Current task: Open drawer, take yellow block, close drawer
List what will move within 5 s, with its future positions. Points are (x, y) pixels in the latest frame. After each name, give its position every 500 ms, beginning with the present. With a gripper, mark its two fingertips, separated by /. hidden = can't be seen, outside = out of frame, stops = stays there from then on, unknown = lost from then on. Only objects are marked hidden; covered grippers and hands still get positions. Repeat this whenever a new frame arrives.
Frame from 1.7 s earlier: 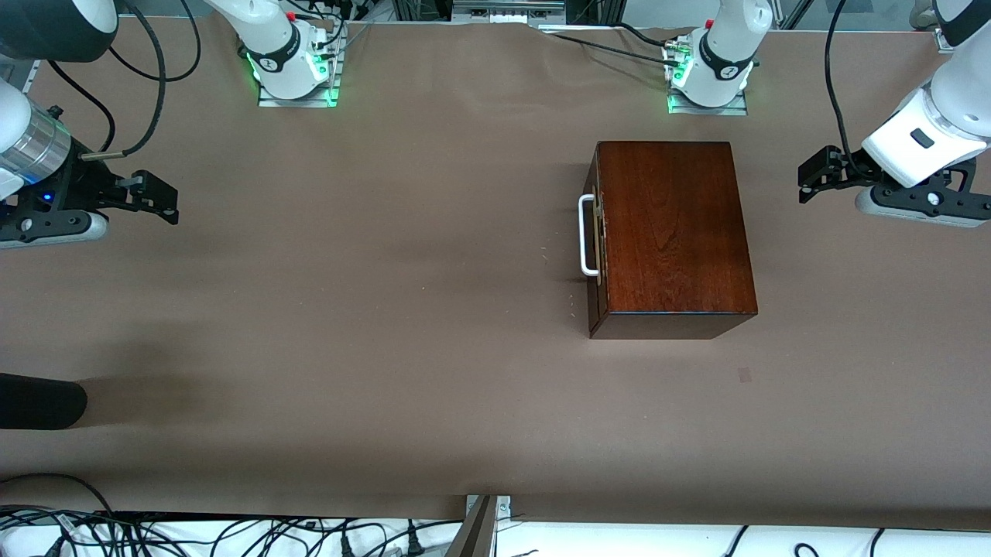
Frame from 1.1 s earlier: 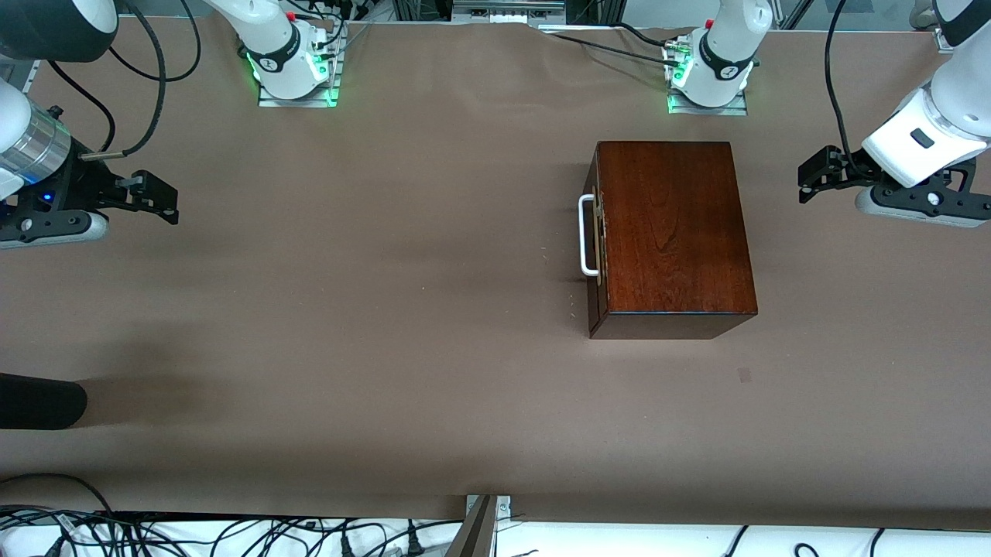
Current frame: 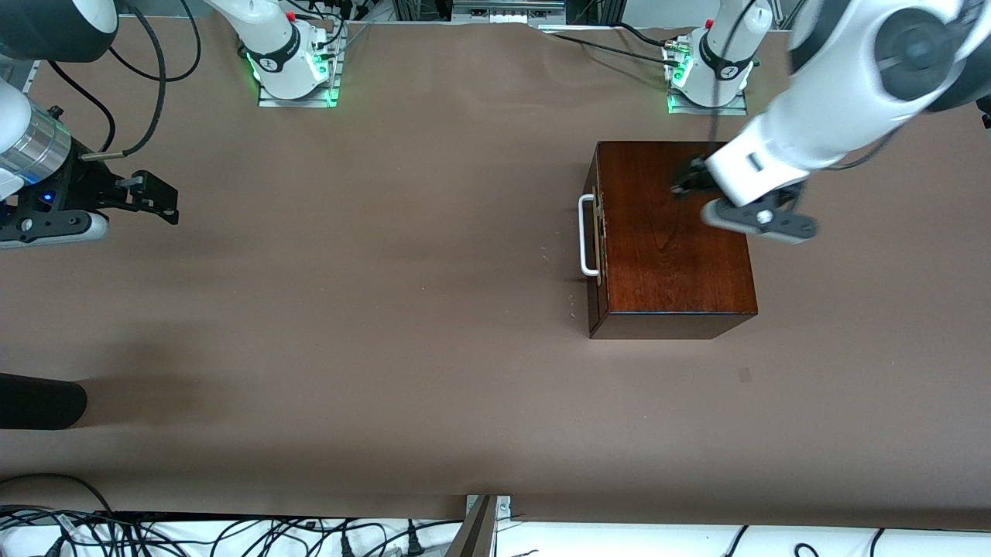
wooden drawer with white handle: (661, 238) (661, 238) (661, 238) (661, 238) (661, 238) (661, 238) (652, 238) (641, 238) (623, 238) stops
yellow block: hidden hidden hidden hidden hidden hidden hidden (598, 221) (581, 219) stops
robot's left gripper: (677, 194)/(733, 207) (576, 207)/(629, 213) (550, 225)/(597, 227) (546, 234)/(589, 234) (546, 239)/(589, 239) (544, 245)/(586, 245) (530, 249)/(573, 246) (518, 248)/(560, 245) (500, 247)/(542, 245) (496, 246)/(538, 245) (496, 220)/(537, 218)

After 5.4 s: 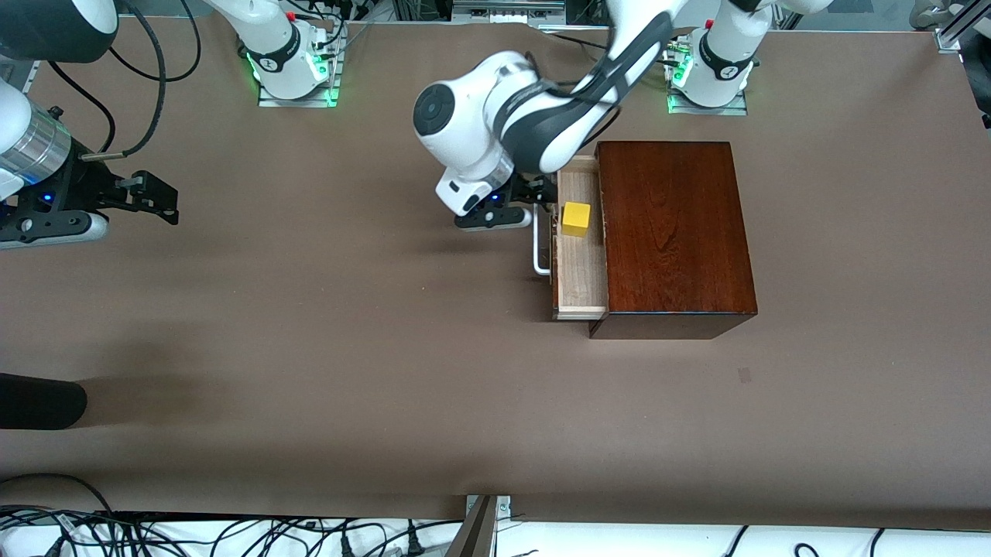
robot's left gripper: (507, 211)/(550, 206) (609, 228)/(665, 216) (736, 220)/(801, 212) (823, 215)/(887, 216) (826, 193)/(890, 193) (822, 192)/(886, 193) (819, 191)/(883, 192) stops
robot's right gripper: (109, 225)/(173, 220) (110, 227)/(175, 221) (188, 229)/(249, 215) (315, 209)/(359, 173) (493, 183)/(513, 141) (560, 202)/(569, 162) (574, 219)/(579, 180) (574, 221)/(579, 184) (573, 223)/(578, 186) (573, 229)/(577, 192) (573, 227)/(576, 203)

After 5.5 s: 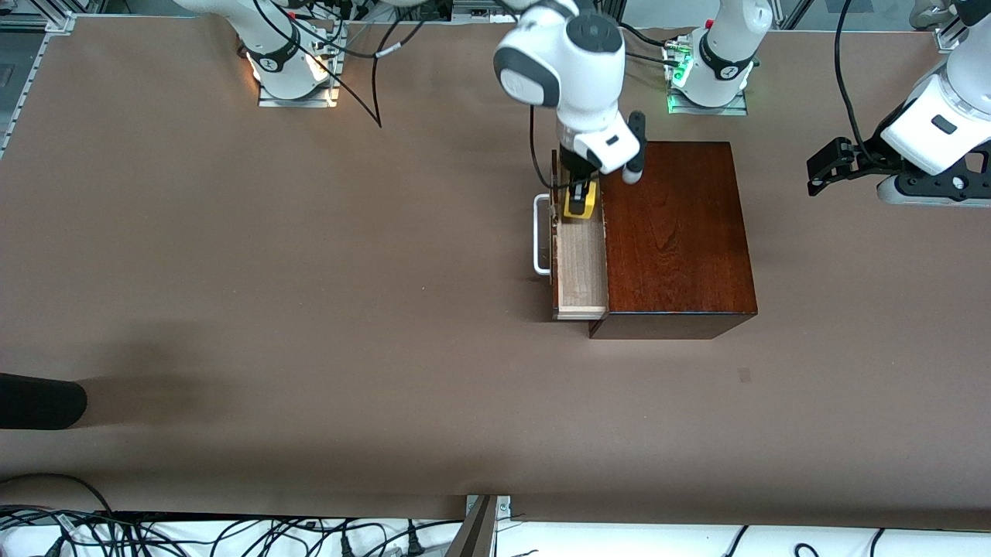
wooden drawer with white handle: (616, 238) (616, 238) (616, 238) (616, 238) (616, 238) (616, 238) (624, 238) (649, 238) (661, 238) stops
yellow block: (579, 200) (558, 183) (406, 270) (240, 294) (243, 288) (254, 281) (270, 282) (282, 283) stops
robot's left gripper: (813, 188)/(877, 191) (813, 188)/(877, 191) (803, 180)/(867, 184) (662, 132)/(712, 161) (566, 156)/(587, 202) (515, 198)/(510, 241) (533, 216)/(526, 257) (567, 214)/(563, 257) (577, 214)/(574, 257) (576, 169)/(589, 217) (688, 158)/(733, 196)
robot's right gripper: (578, 211)/(580, 189) (556, 195)/(562, 171) (385, 280)/(410, 255) (221, 299)/(255, 282) (211, 286)/(239, 276) (239, 281)/(265, 276) (254, 283)/(278, 281) (269, 285)/(292, 283) (250, 290)/(291, 286) (197, 257)/(247, 249) (132, 204)/(191, 193)

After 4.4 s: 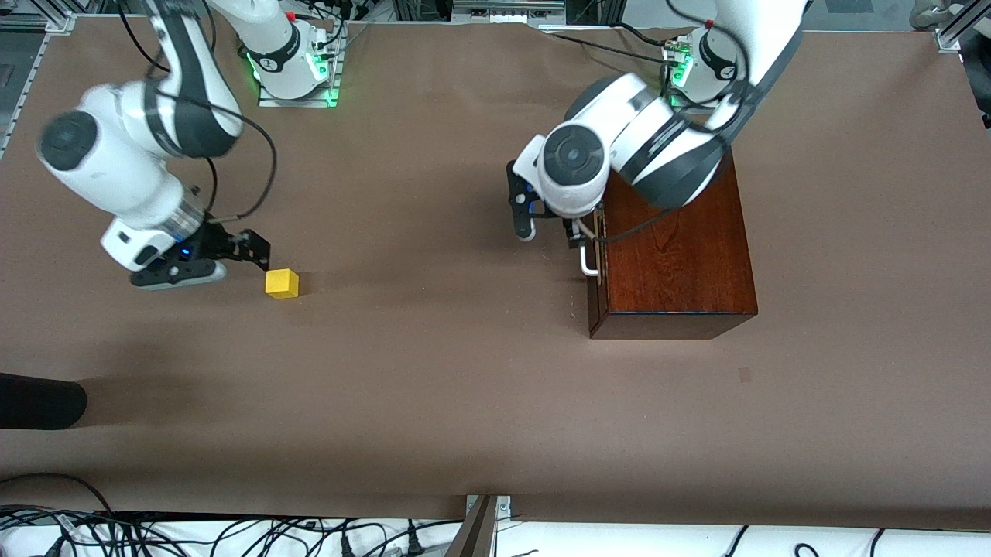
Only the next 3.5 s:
robot's left gripper: (568, 187)/(575, 233) (651, 158)/(690, 199) (797, 168)/(858, 195) (829, 183)/(896, 189) (812, 189)/(876, 195) stops
robot's right gripper: (216, 274)/(264, 267) (144, 215)/(201, 205) (113, 188)/(176, 175) (117, 191)/(179, 178) (120, 194)/(183, 181) (119, 198)/(182, 186) (106, 199)/(172, 187) (114, 207)/(178, 195)

